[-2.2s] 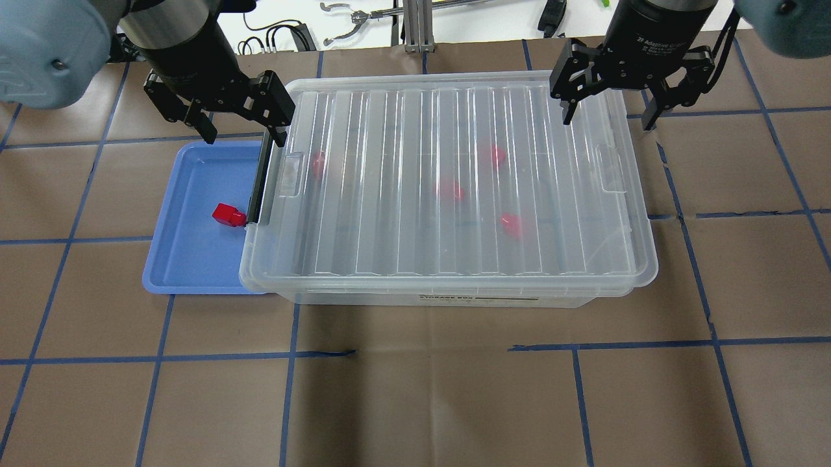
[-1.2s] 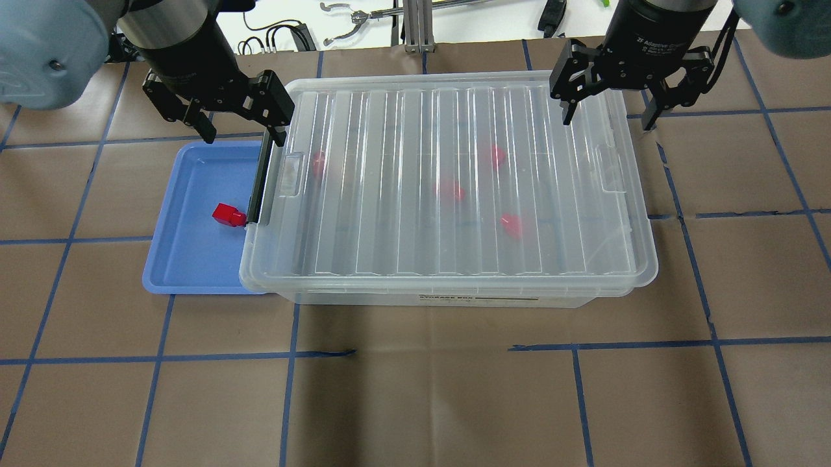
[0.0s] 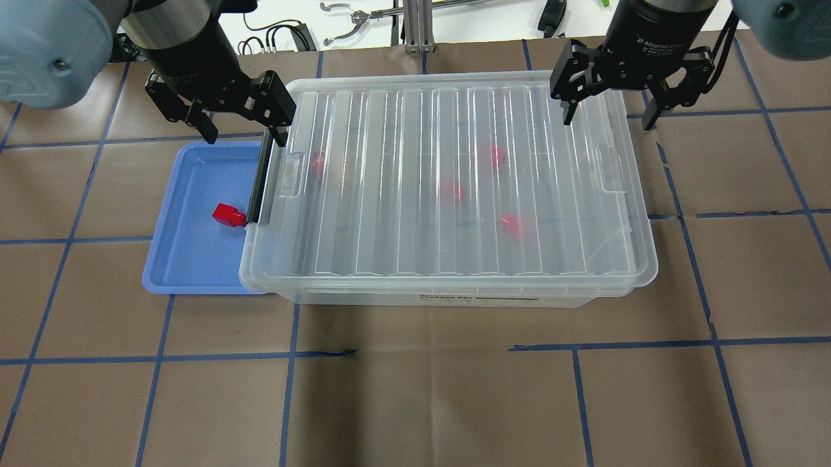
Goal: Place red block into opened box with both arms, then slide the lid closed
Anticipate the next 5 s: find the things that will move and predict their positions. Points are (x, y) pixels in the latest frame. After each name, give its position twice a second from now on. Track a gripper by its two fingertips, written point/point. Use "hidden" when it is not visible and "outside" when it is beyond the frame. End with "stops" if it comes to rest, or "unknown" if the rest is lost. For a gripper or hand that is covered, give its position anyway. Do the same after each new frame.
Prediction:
clear plastic lid: (451, 178) (451, 178) (451, 178) (451, 178) (451, 178) (454, 177) (459, 177) (483, 176) (511, 176) (543, 176) (570, 174)
robot's right gripper: (569, 120)/(641, 125) (570, 122)/(642, 127) (586, 140)/(654, 144) (636, 143)/(702, 148) (625, 168)/(685, 172) (622, 185)/(679, 187) (629, 185)/(686, 183) (655, 185)/(713, 180) (683, 185)/(741, 182) (713, 184)/(772, 183) (742, 182)/(803, 182)

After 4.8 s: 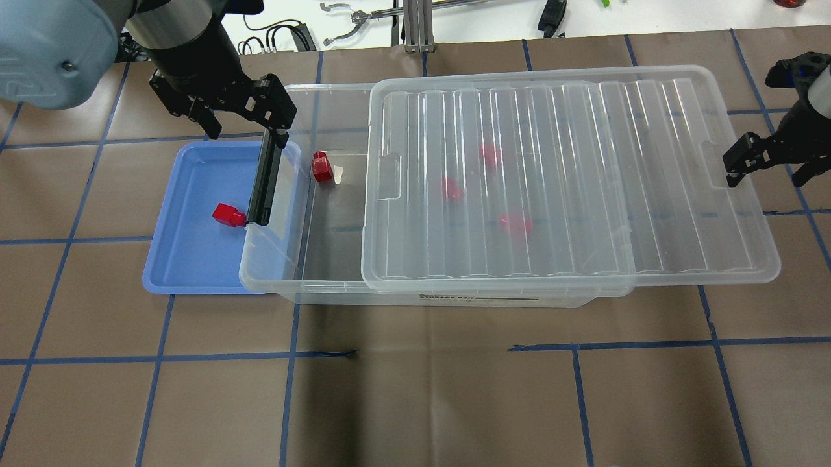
clear plastic lid: (562, 175) (577, 174) stops
red block: (229, 215) (229, 215) (229, 215) (229, 215) (229, 215) (229, 215) (229, 215) (229, 215) (230, 213) (231, 211) (219, 198)
robot's left gripper: (220, 135)/(282, 142) (221, 128)/(272, 151) (206, 122)/(239, 158) (204, 129)/(220, 171) (204, 145)/(205, 190) (199, 164)/(190, 210) (211, 168)/(203, 210) (223, 177)/(216, 216) (230, 191)/(221, 227) (231, 200)/(224, 224) (219, 193)/(214, 208)
robot's right gripper: (732, 181)/(793, 182) (752, 181)/(814, 182) (773, 152)/outside (729, 100)/(800, 101) (613, 93)/(683, 93) (560, 106)/(630, 104) (556, 115)/(627, 113) (556, 123)/(628, 120) stops

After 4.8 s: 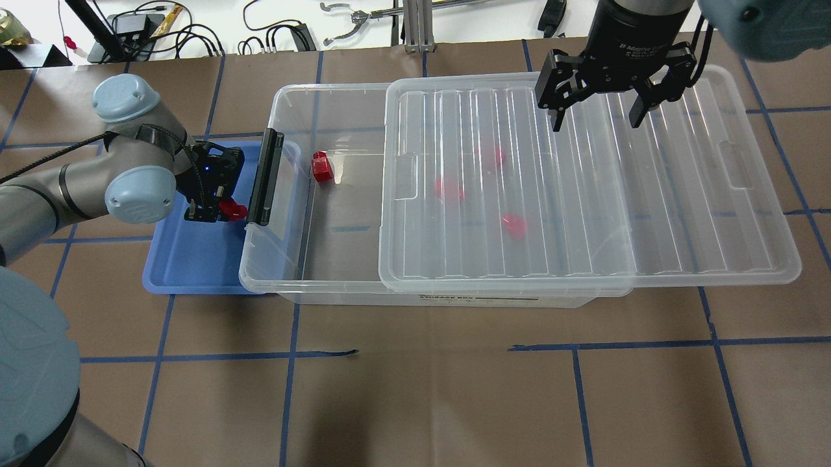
red block: (231, 210) (200, 178) (194, 153) (253, 144) (311, 164) (334, 195) (341, 217) stops
robot's left gripper: (228, 202)/(223, 217) (195, 169)/(190, 185) (183, 151)/(177, 168) (247, 139)/(246, 156) (308, 159)/(308, 175) (329, 190)/(329, 205) (335, 203)/(336, 222) (325, 177)/(328, 216) (304, 144)/(307, 186) (273, 121)/(286, 164) (205, 122)/(248, 156)
robot's right gripper: (557, 126)/(629, 123) (558, 126)/(629, 123) (560, 125)/(631, 123) (561, 123)/(633, 121) (562, 122)/(634, 122) (564, 123)/(636, 122) (564, 123)/(636, 122) (565, 123)/(637, 122) (609, 110)/(681, 111) (724, 105)/(795, 106) (794, 128)/outside

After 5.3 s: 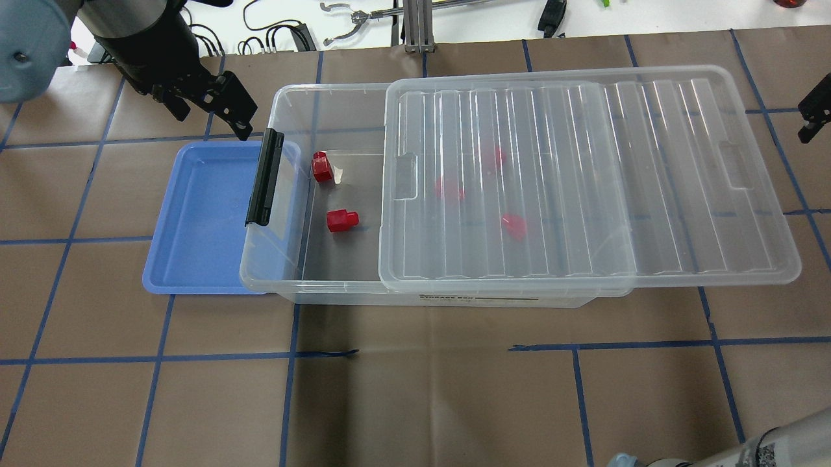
clear plastic lid: (580, 174) (580, 174) (580, 174) (574, 174) (548, 175) (518, 176) (489, 176) (464, 176) (454, 177) stops
robot's left gripper: (188, 117)/(246, 135) (190, 120)/(253, 120) stops
robot's right gripper: (806, 138)/outside (794, 165)/outside (781, 182)/outside (767, 182)/(828, 185) (739, 182)/(798, 184) (708, 187)/(764, 187) (678, 186)/(733, 186) (653, 184)/(707, 184) (643, 184)/(696, 183) (647, 157)/(703, 154) (605, 104)/(671, 103)

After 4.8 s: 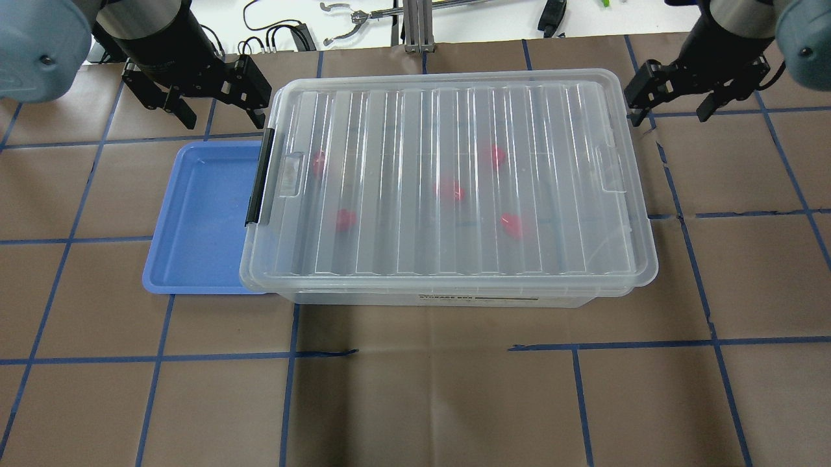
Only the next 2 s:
robot's right gripper: (634, 121)/(695, 117) (556, 99)/(626, 101) (560, 115)/(631, 118) (565, 123)/(639, 127) (566, 128)/(640, 131)

